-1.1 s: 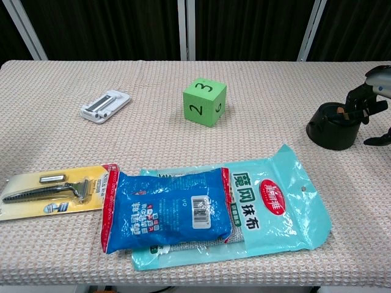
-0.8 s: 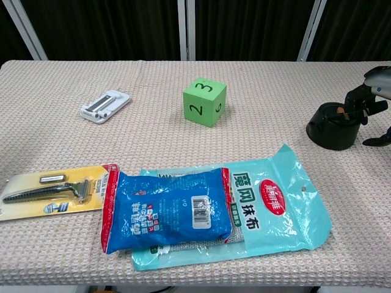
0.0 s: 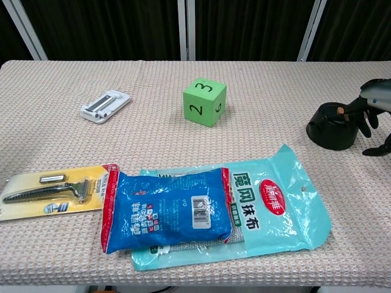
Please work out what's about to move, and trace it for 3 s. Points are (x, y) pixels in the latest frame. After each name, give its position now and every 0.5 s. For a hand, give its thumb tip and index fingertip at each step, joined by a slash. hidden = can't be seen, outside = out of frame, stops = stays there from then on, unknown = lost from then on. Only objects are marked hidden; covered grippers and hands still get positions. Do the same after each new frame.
black teapot: (334, 126) (334, 126) (336, 132) (342, 133) (354, 109) (350, 98) (353, 89)
robot hand: (364, 153)/(346, 117) (360, 153)/(346, 120) (344, 146)/(343, 114) (336, 124)/(348, 100) (333, 93)/(354, 74) (332, 73)/(353, 58) (335, 61)/(350, 51)

